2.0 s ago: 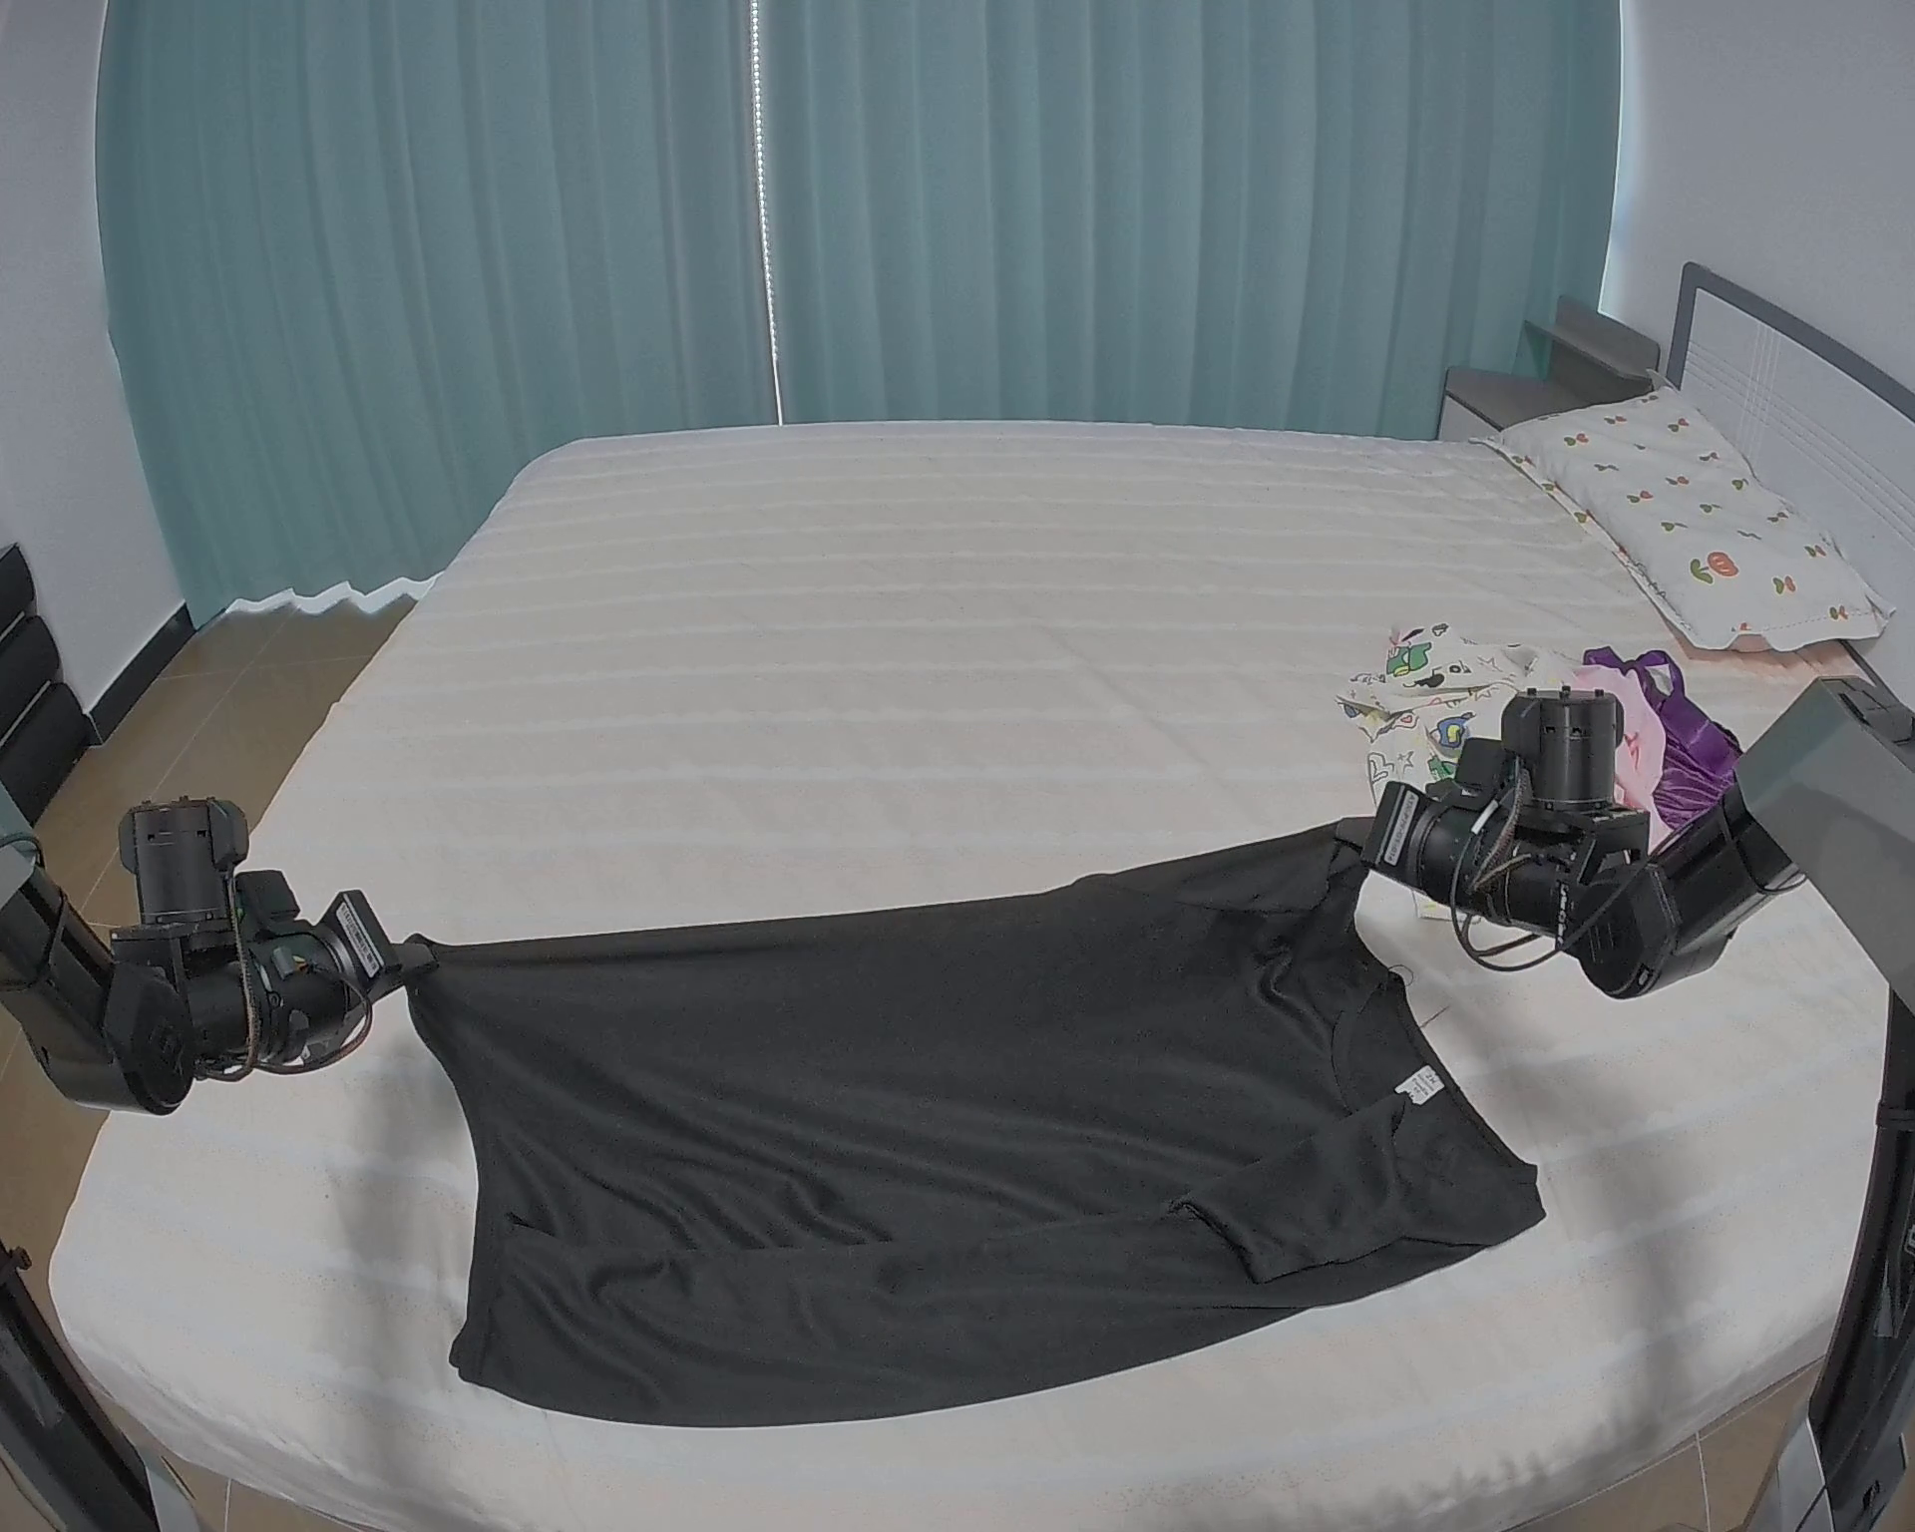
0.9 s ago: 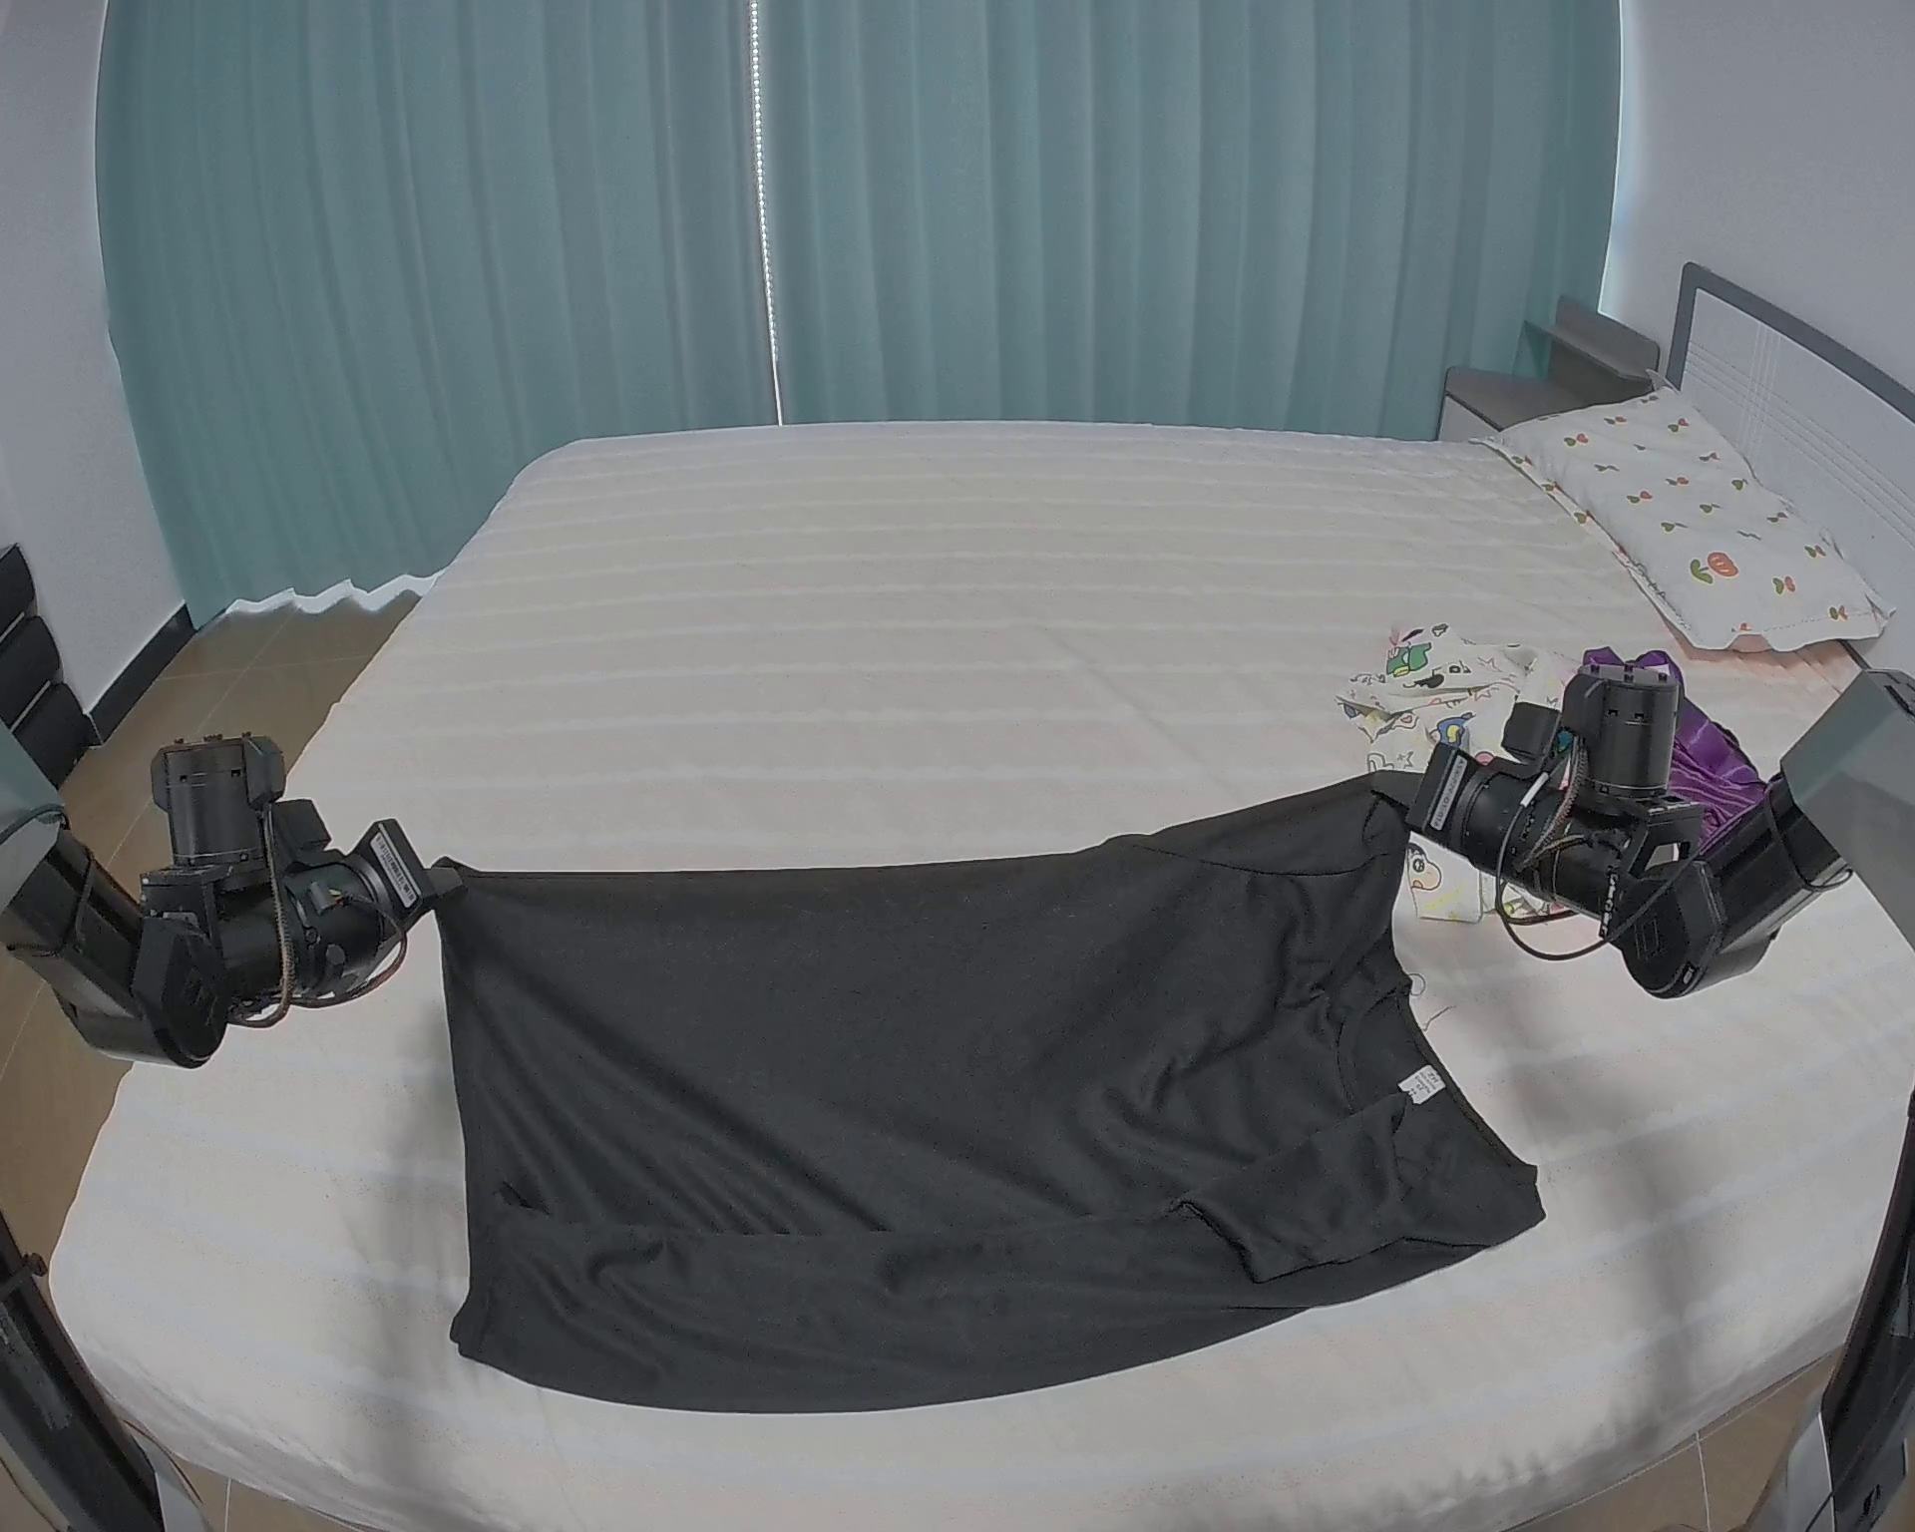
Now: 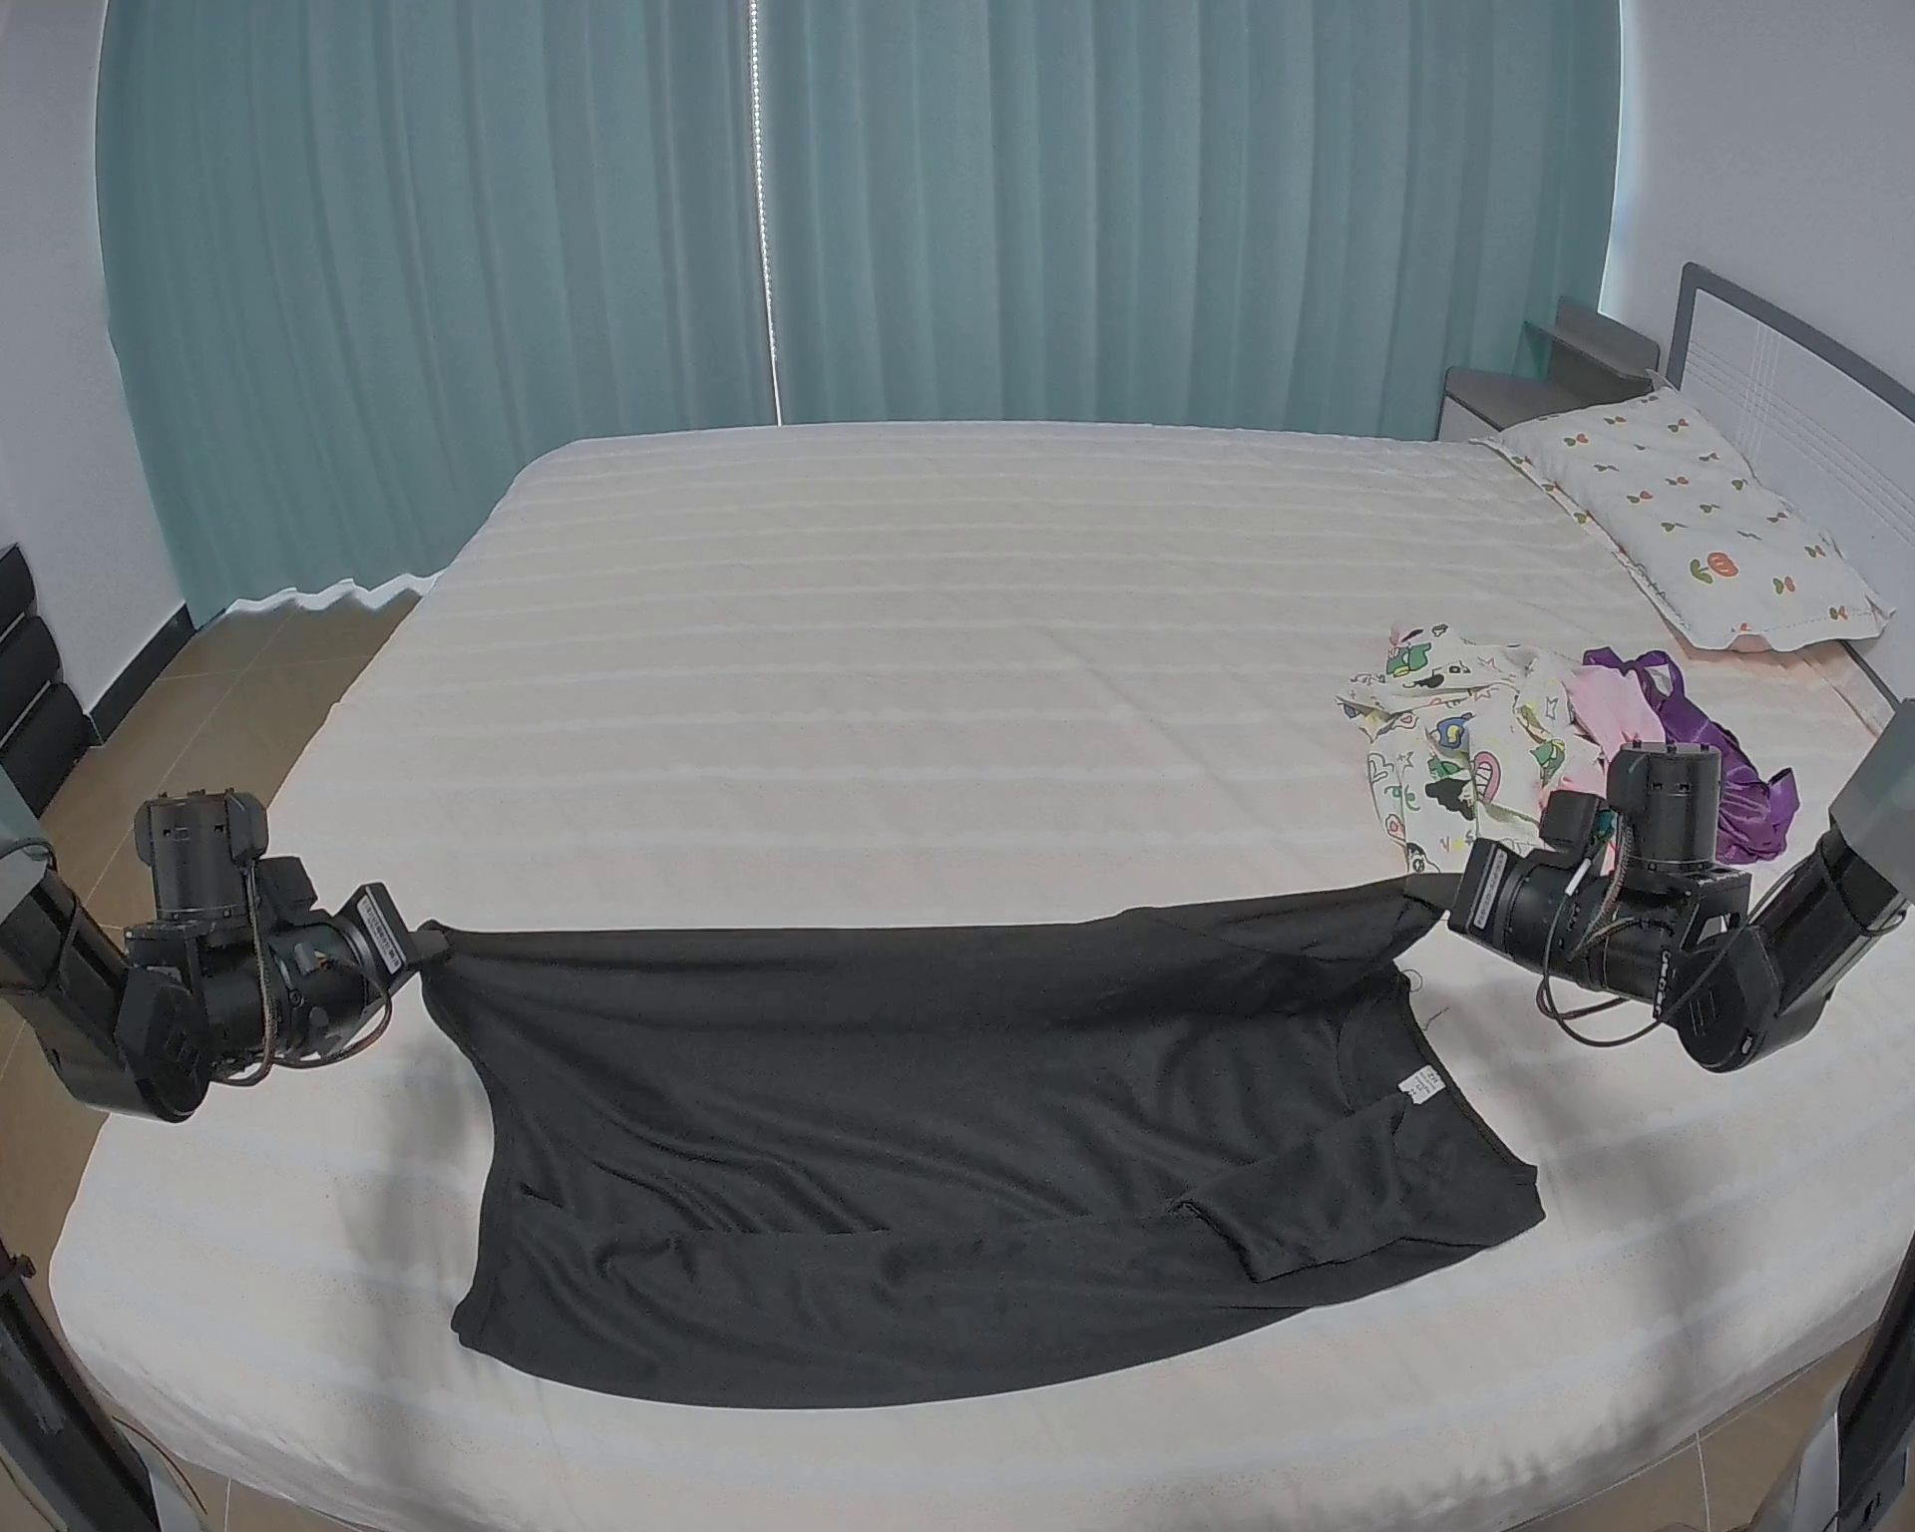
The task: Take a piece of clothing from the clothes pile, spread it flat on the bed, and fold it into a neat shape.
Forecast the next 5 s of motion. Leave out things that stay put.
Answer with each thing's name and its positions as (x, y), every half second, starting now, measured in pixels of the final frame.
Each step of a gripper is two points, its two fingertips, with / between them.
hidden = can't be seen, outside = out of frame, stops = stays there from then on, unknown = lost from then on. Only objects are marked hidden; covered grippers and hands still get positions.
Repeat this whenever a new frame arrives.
black shirt: (963, 1137) (987, 1193) (999, 1217) (999, 1218) (999, 1218) (997, 1153) (996, 1135) (996, 1131) (992, 1131) stops
robot's left gripper: (439, 949)/(444, 945) (443, 1114)/(448, 1111) (464, 1192)/(470, 1189) (425, 1230)/(517, 1183) (403, 1182)/(463, 1082) (425, 1250)/(475, 1141) (481, 1248)/(542, 1141) (489, 1282)/(557, 1181) (501, 1236)/(505, 1230) (472, 1277)/(476, 1271) (484, 1276)/(488, 1270)
robot's right gripper: (1419, 875)/(1424, 877) (1422, 1016)/(1426, 1017) (1412, 1090)/(1417, 1091) (1380, 1050)/(1465, 1091) (1412, 1001)/(1476, 1098) (1431, 1028)/(1471, 1142) (1424, 1075)/(1461, 1186) (1422, 1085)/(1460, 1195) (1423, 1090)/(1461, 1200) (1427, 1100)/(1464, 1207) (1398, 1085)/(1438, 1191)

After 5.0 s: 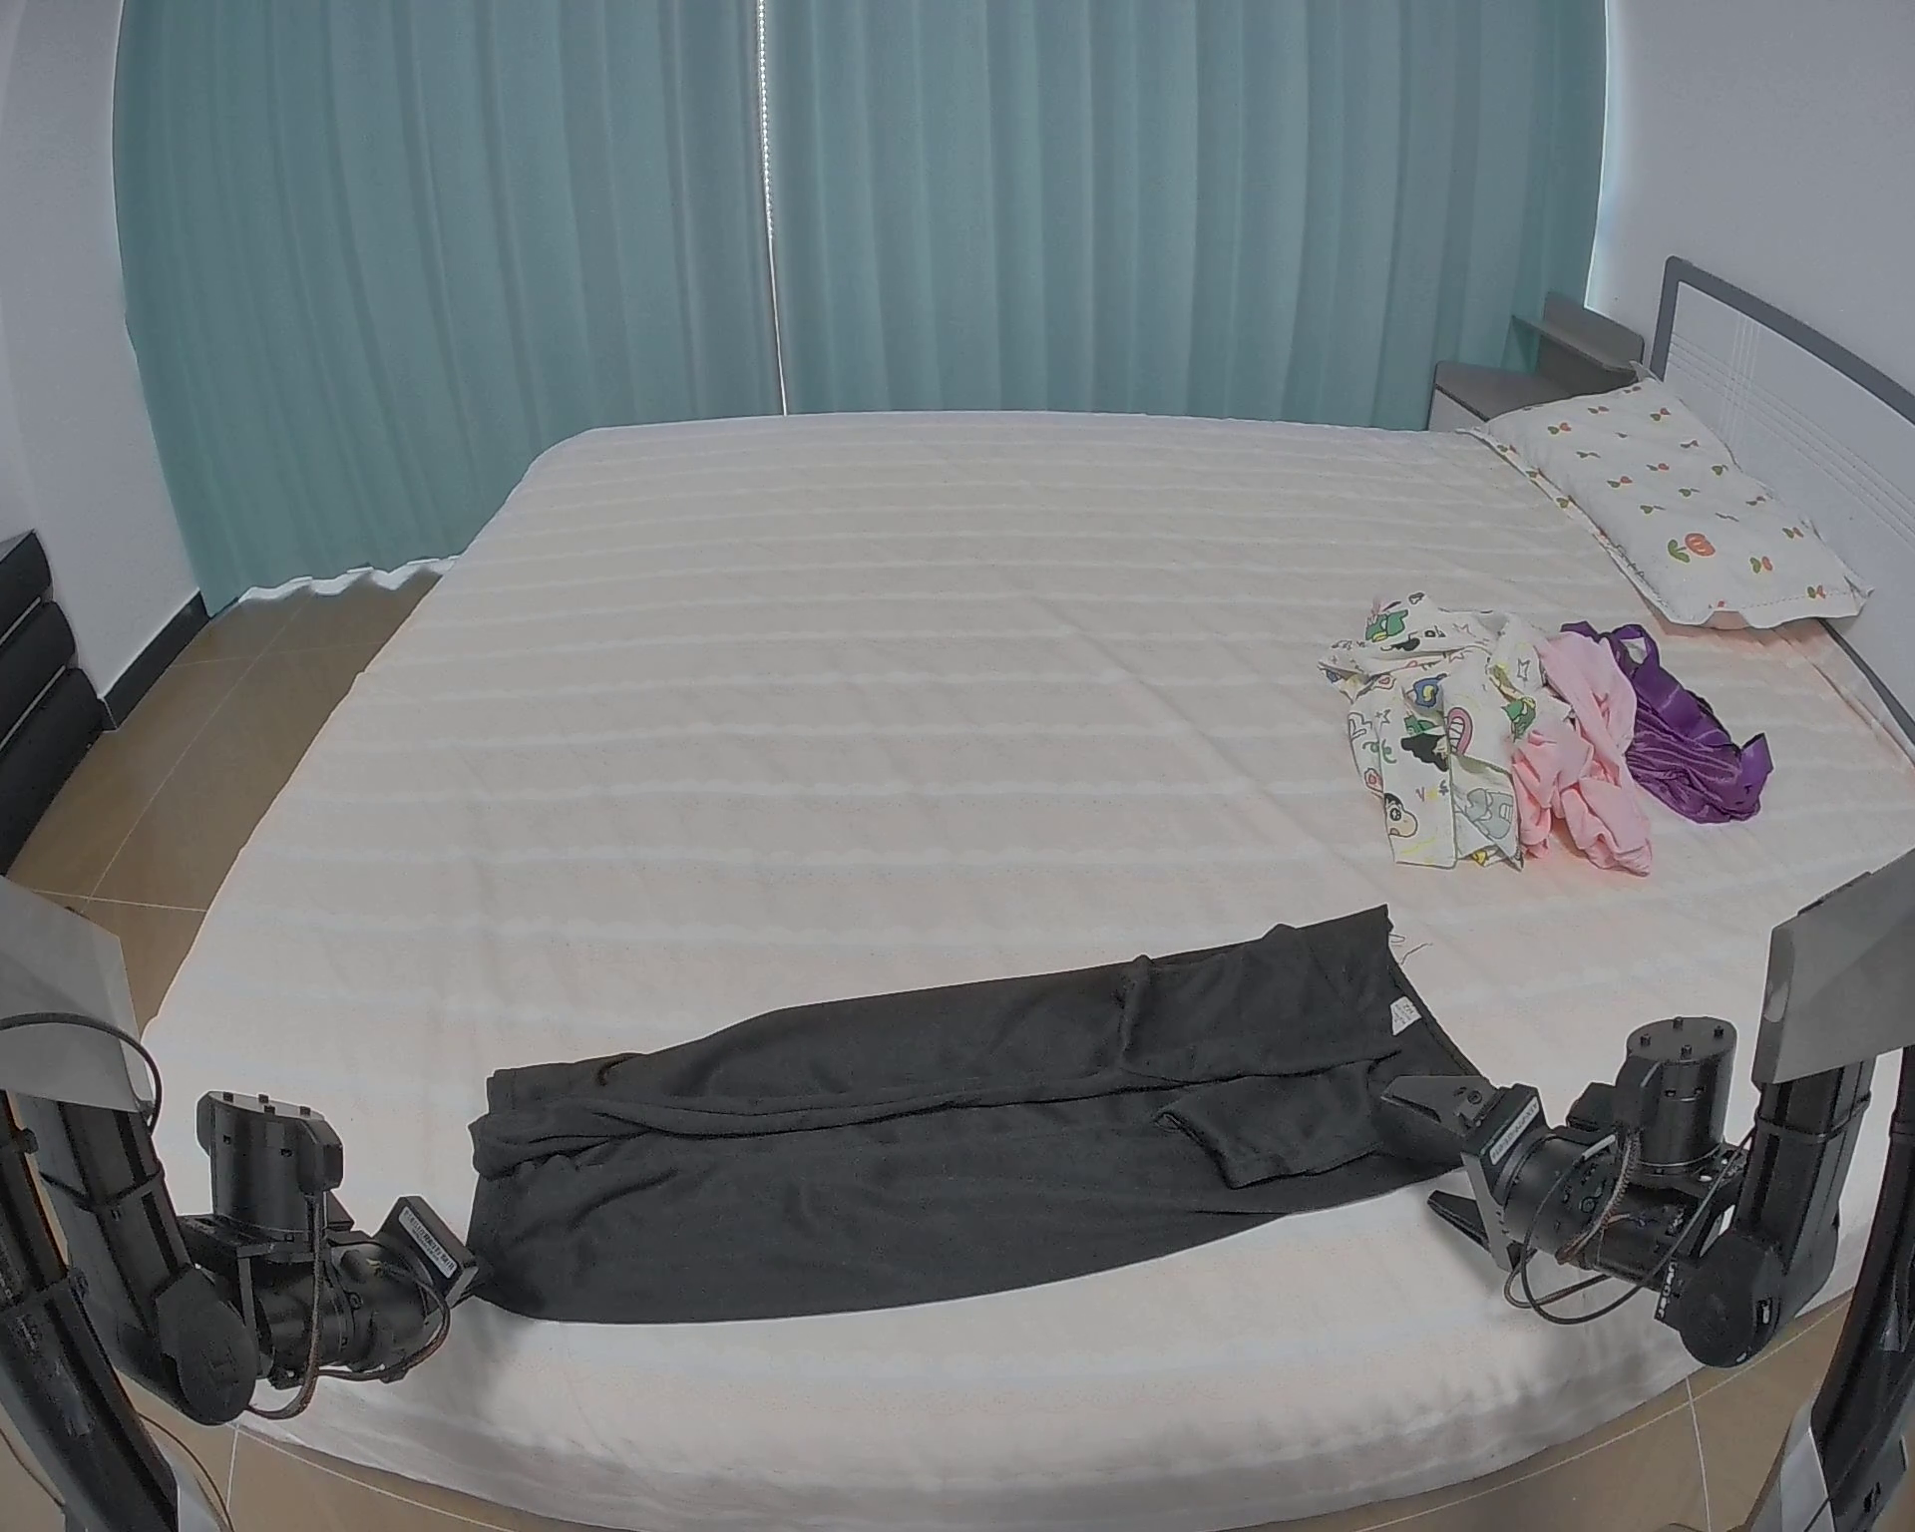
black shirt: (981, 1137) (981, 1137) (981, 1137) (984, 1144) (985, 1172) (981, 1194) (991, 1196) (1000, 1199) stops
robot's left gripper: (484, 1276)/(488, 1270) (485, 1270)/(489, 1263) (484, 1269)/(488, 1262) (472, 1265)/(476, 1259) (452, 1283)/(456, 1277) (453, 1328)/(457, 1323) (399, 1329)/(469, 1236) (429, 1198)/(491, 1078) (462, 1191)/(527, 1069) (504, 1218)/(581, 1103) (551, 1174)/(631, 1054)
robot's right gripper: (1398, 1085)/(1438, 1191) (1359, 1061)/(1401, 1163) (1376, 1122)/(1379, 1130) (1400, 1165)/(1403, 1173) (1420, 1207)/(1424, 1214) (1431, 1229)/(1436, 1235) (1450, 1193)/(1454, 1200) (1473, 1203)/(1478, 1209) (1429, 1243)/(1514, 1307) (1497, 1129)/(1567, 1209) (1542, 1058)/(1600, 1153)

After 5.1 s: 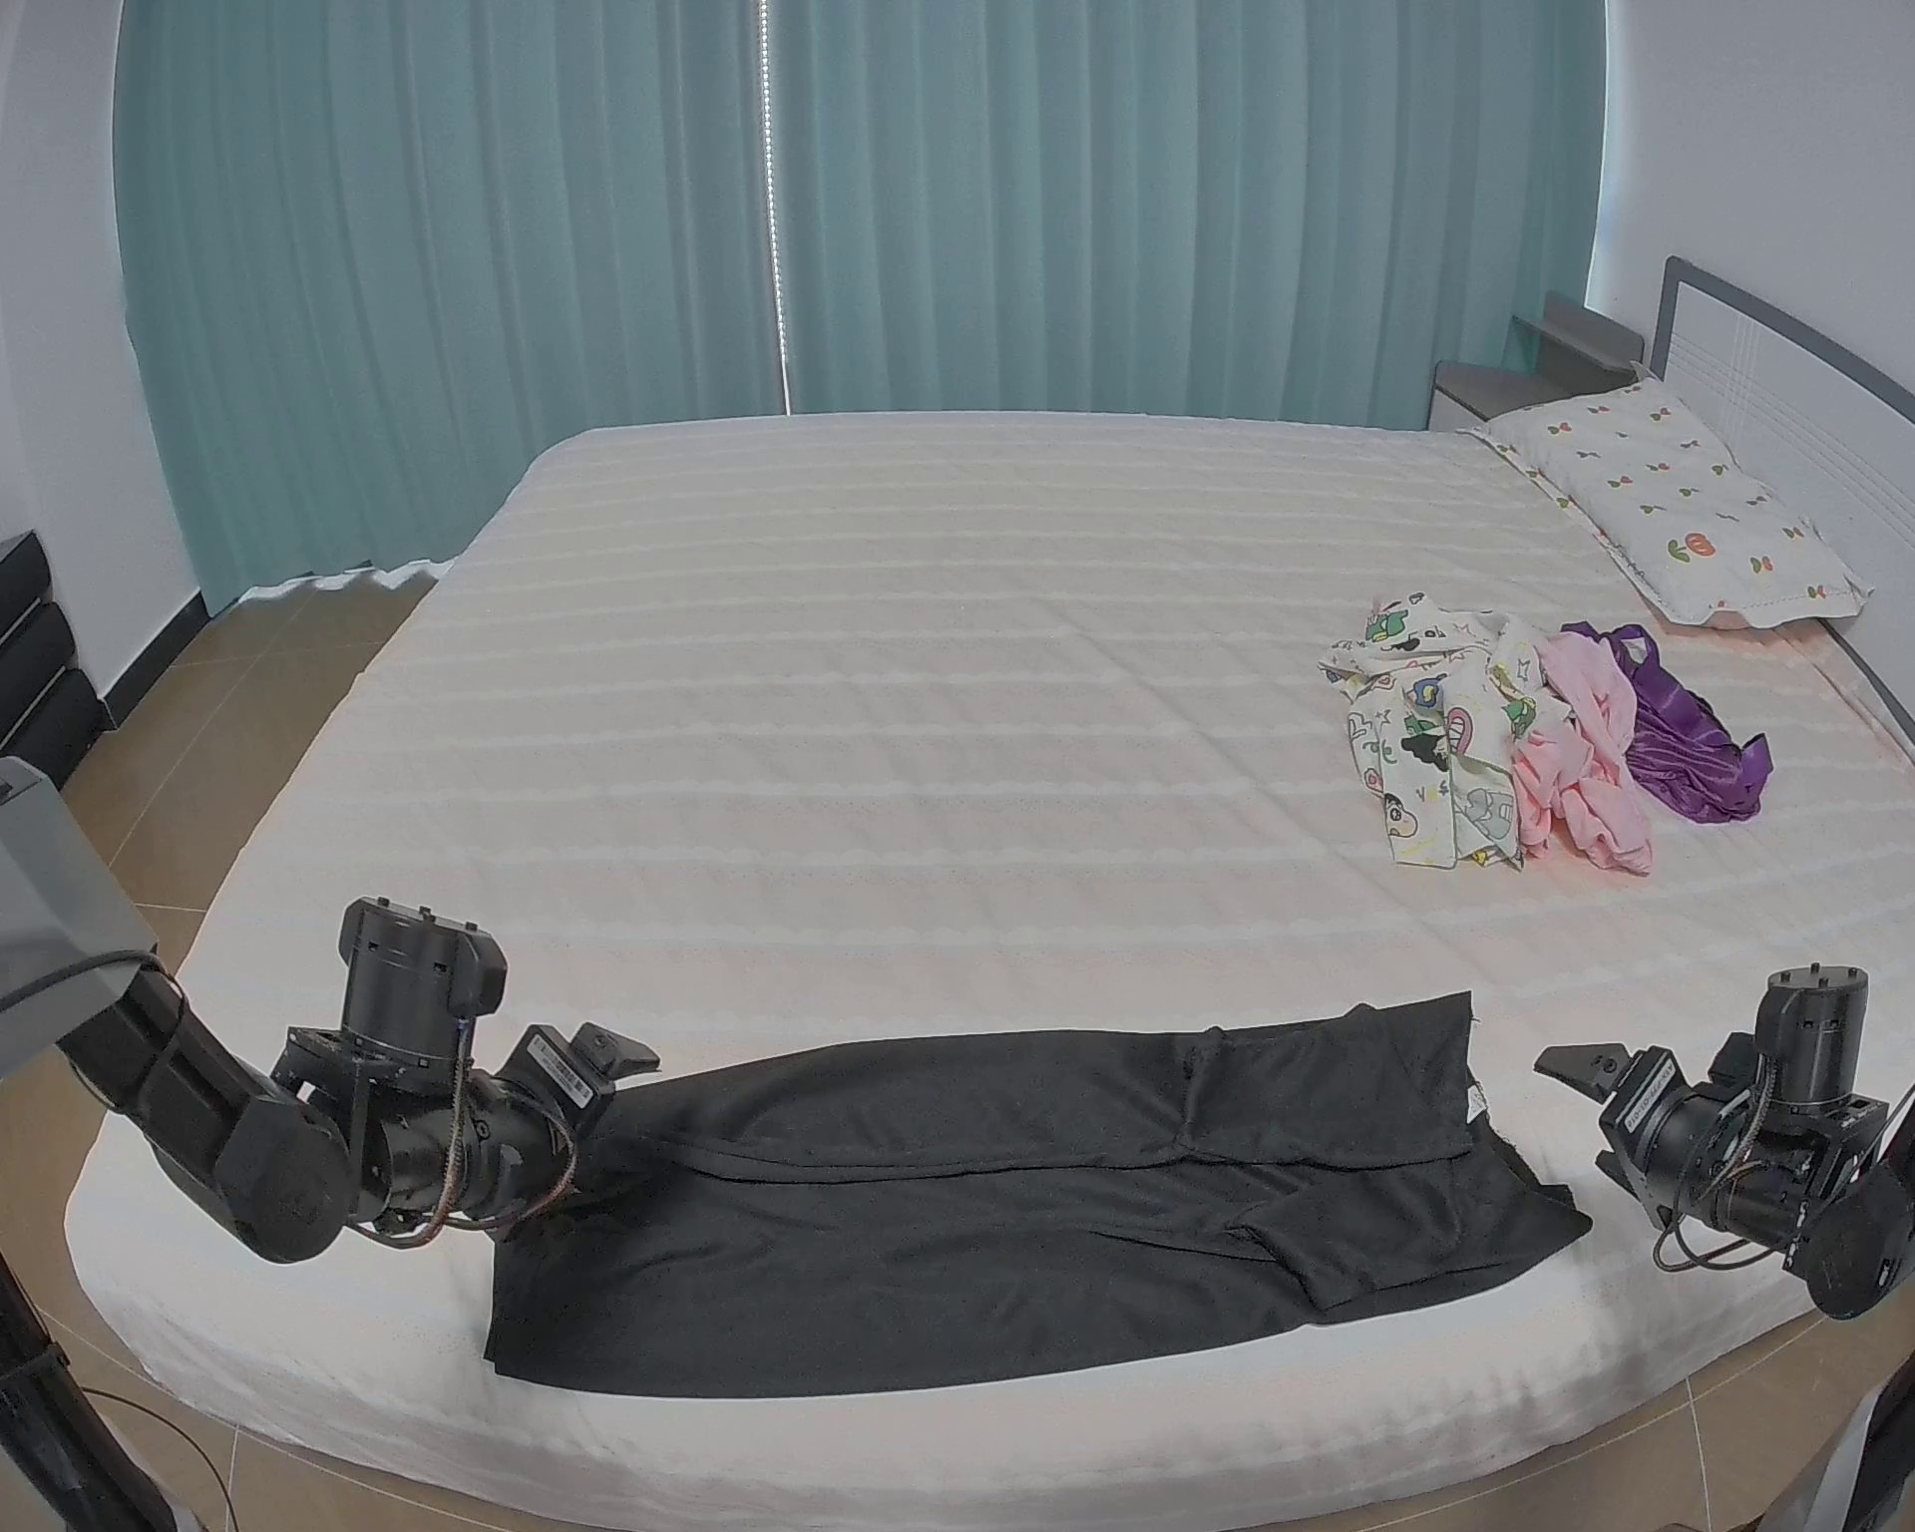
robot's left gripper: (567, 1179)/(651, 1061) (547, 1224)/(655, 1128) (566, 1178)/(616, 1130) (559, 1115)/(564, 1110) (505, 1109)/(550, 1048) (481, 1121)/(564, 1043) (508, 1171)/(606, 1104) (520, 1186)/(624, 1125) (558, 1155)/(564, 1151) (523, 1129)/(529, 1124) (468, 1141)/(559, 1064)
robot's right gripper: (1547, 1055)/(1604, 1151) (1547, 1063)/(1603, 1159) (1528, 1074)/(1587, 1167) (1479, 1016)/(1525, 1129) (1426, 1044)/(1478, 1153) (1419, 1072)/(1474, 1178) (1418, 1077)/(1473, 1183) stops

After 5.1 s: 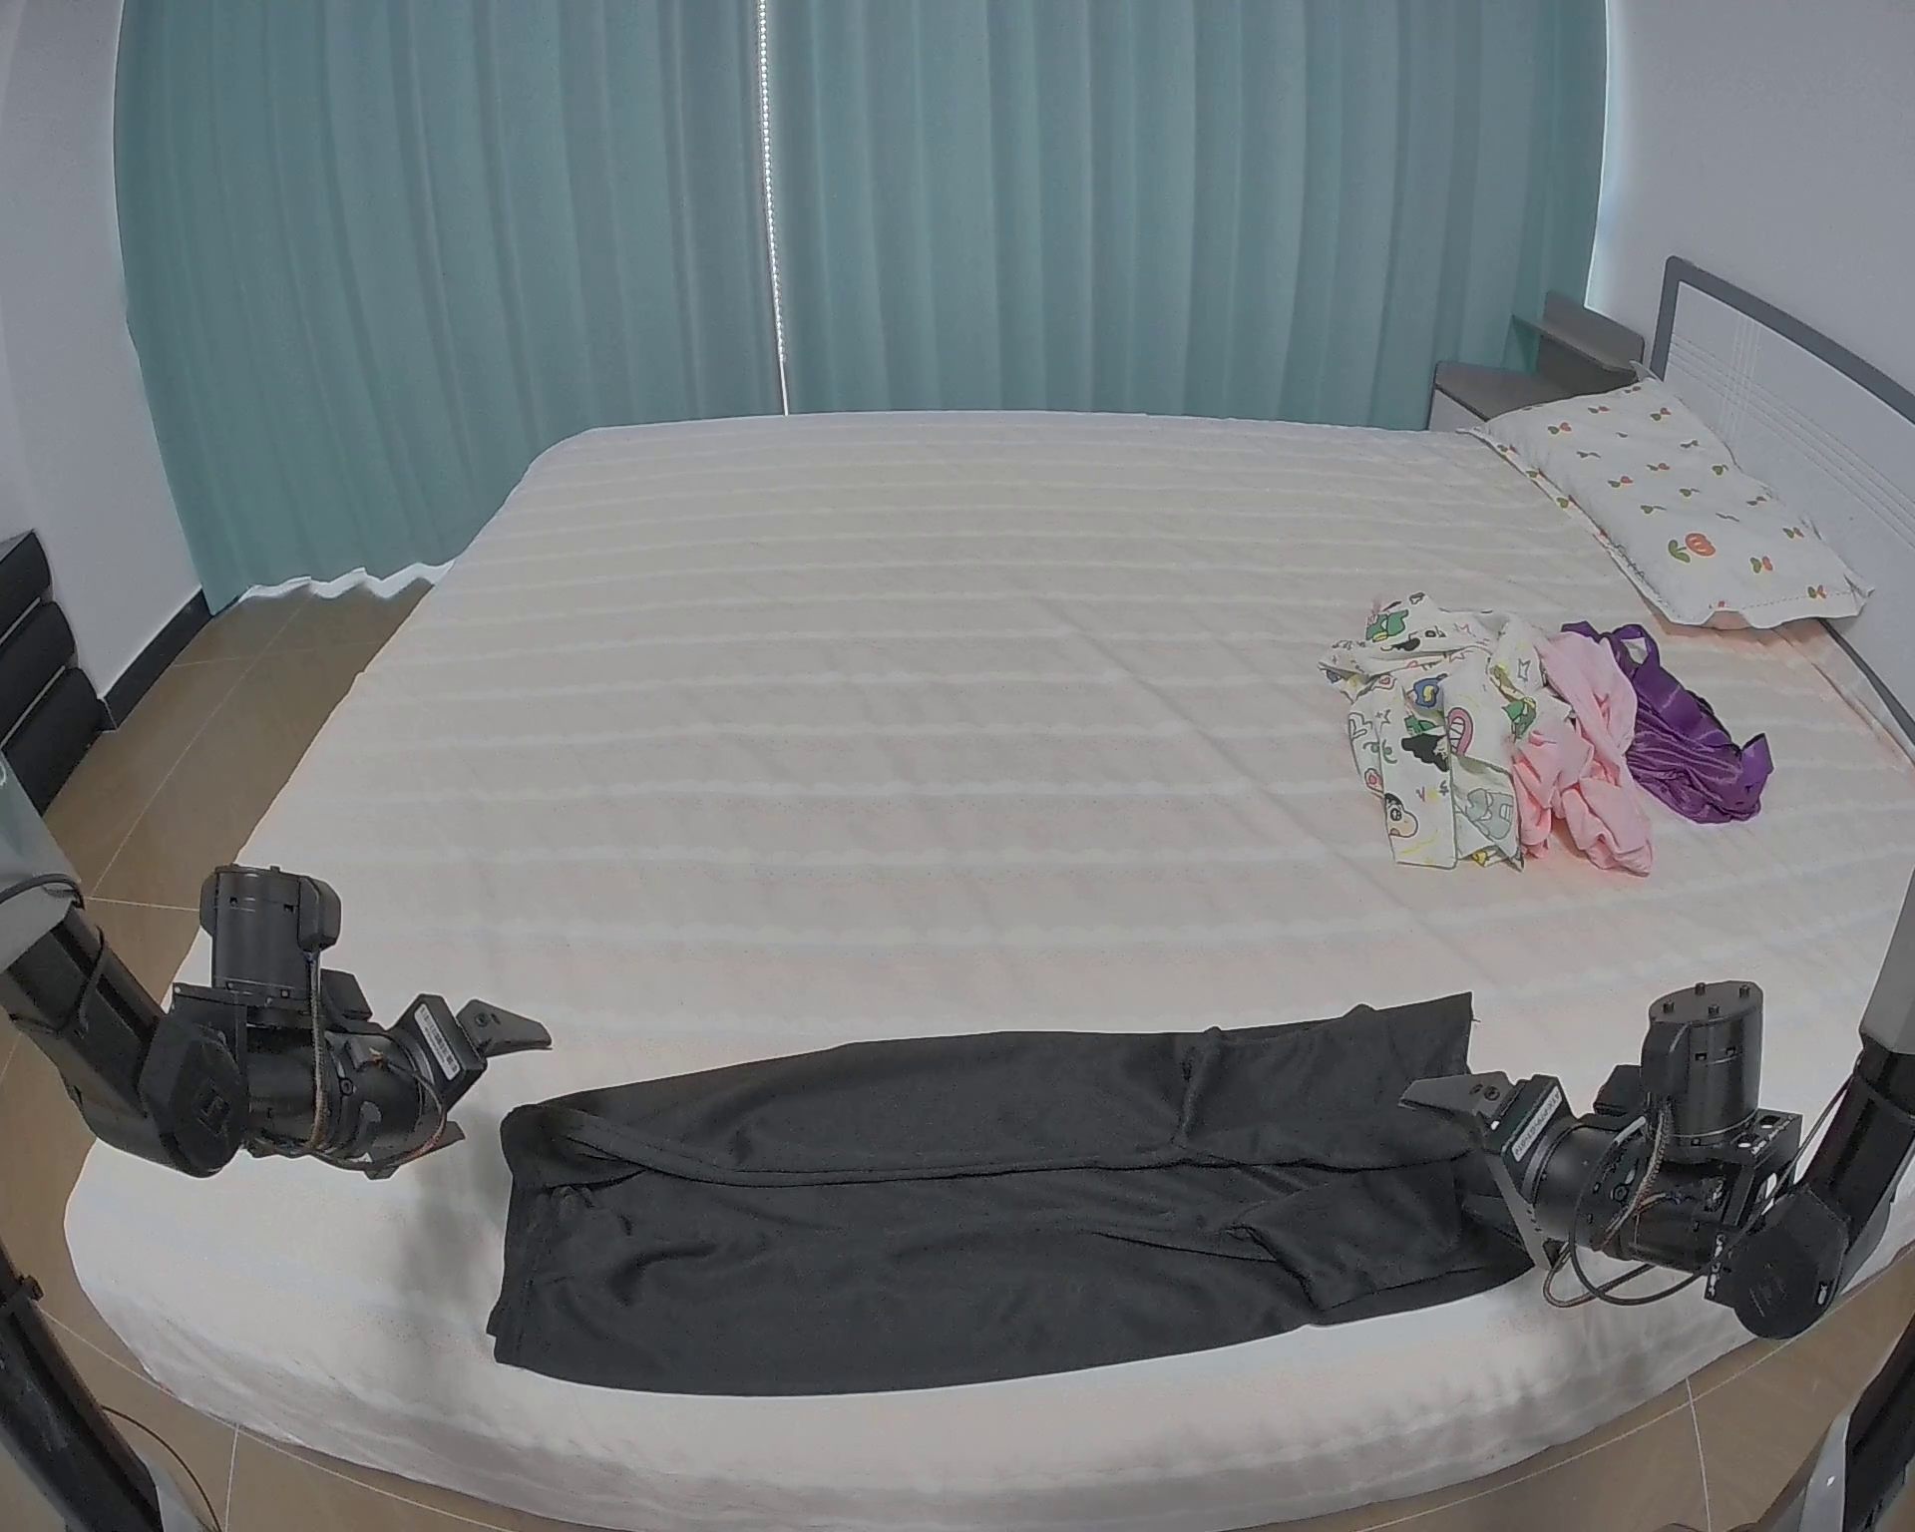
robot's left gripper: (463, 1130)/(549, 1041) (539, 1137)/(640, 1038) (595, 1146)/(692, 1042) (585, 1155)/(682, 1056) (615, 1129)/(620, 1124) (603, 1104)/(608, 1099) (586, 1074)/(591, 1068) (586, 1072)/(592, 1066) (587, 1071)/(592, 1066) (589, 1010)/(594, 1004) (574, 915)/(579, 909)
robot's right gripper: (1415, 1089)/(1471, 1194) (1415, 1094)/(1472, 1198) (1415, 1098)/(1472, 1201) (1414, 1099)/(1470, 1202) (1400, 1088)/(1456, 1190) (1355, 1056)/(1412, 1157) (1299, 1086)/(1366, 1180) (1314, 1082)/(1370, 1158) (1346, 1111)/(1351, 1116) (1365, 990)/(1369, 996) (1393, 919)/(1396, 925)

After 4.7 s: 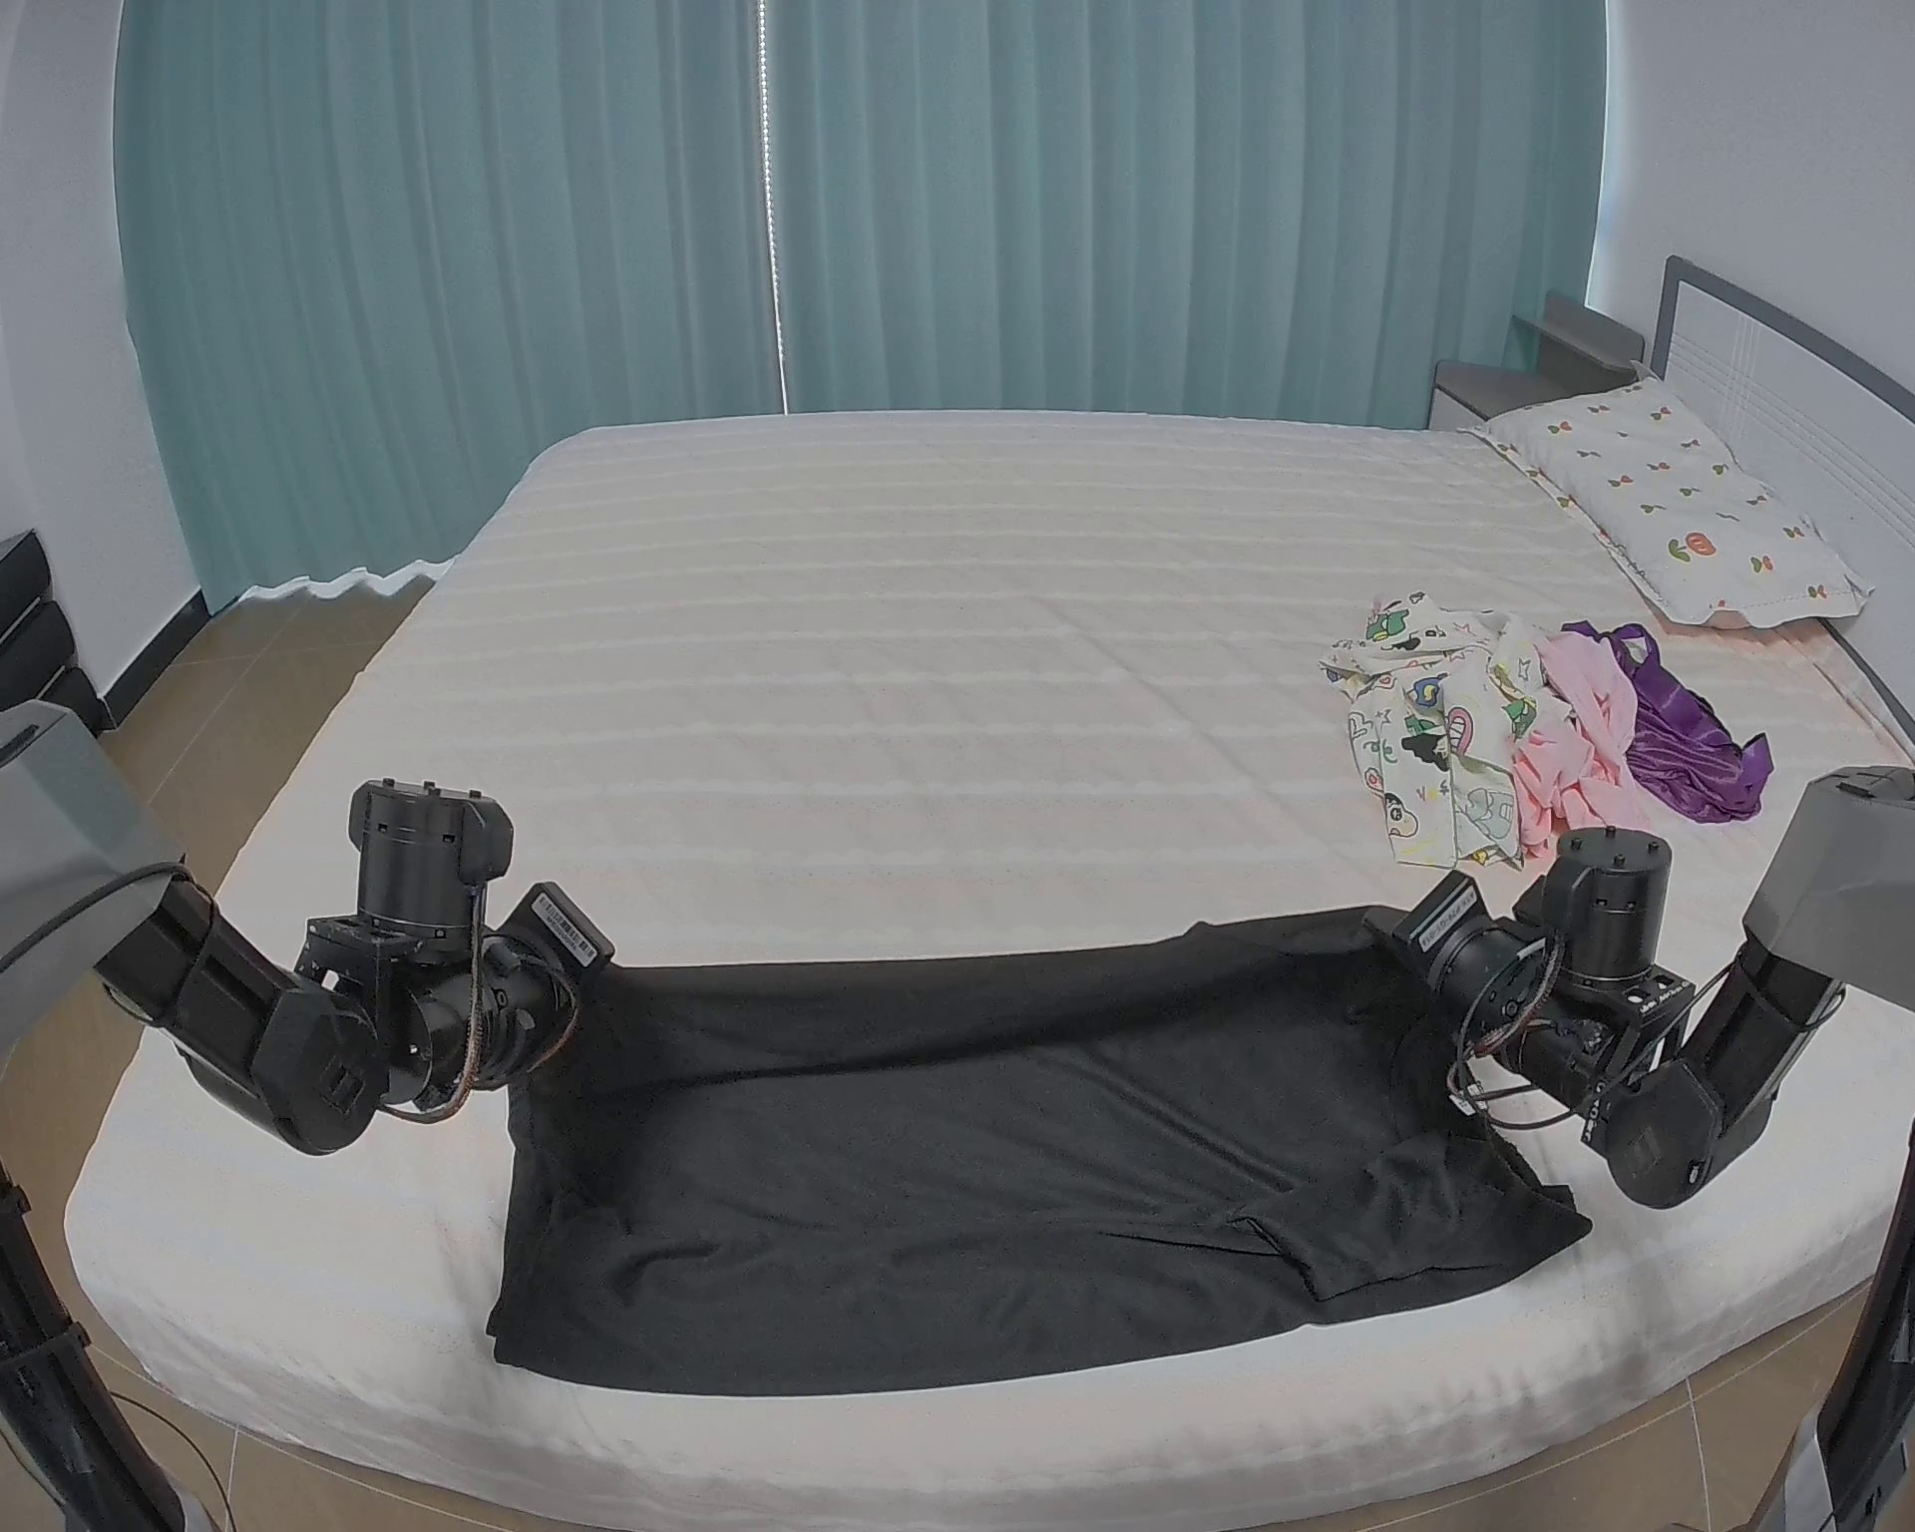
black shirt: (999, 1152) (1002, 1179) (1005, 1200) stops
robot's left gripper: (583, 968)/(587, 961) (572, 984)/(577, 978) (579, 1117)/(585, 1113) (586, 1172)/(601, 1163) (517, 1188)/(630, 1116) (505, 1142)/(613, 1072) (535, 1158)/(563, 1144) (524, 1178)/(530, 1175) stops
robot's right gripper: (1378, 908)/(1380, 914) (1399, 987)/(1402, 992) (1405, 1072)/(1409, 1077) (1412, 1092)/(1418, 1097) (1406, 1035)/(1478, 1112) (1450, 1038)/(1508, 1125) (1456, 1047)/(1513, 1135) (1467, 1051)/(1522, 1140) (1439, 1047)/(1495, 1122) (1419, 1031)/(1485, 1097) (1449, 1075)/(1455, 1080)

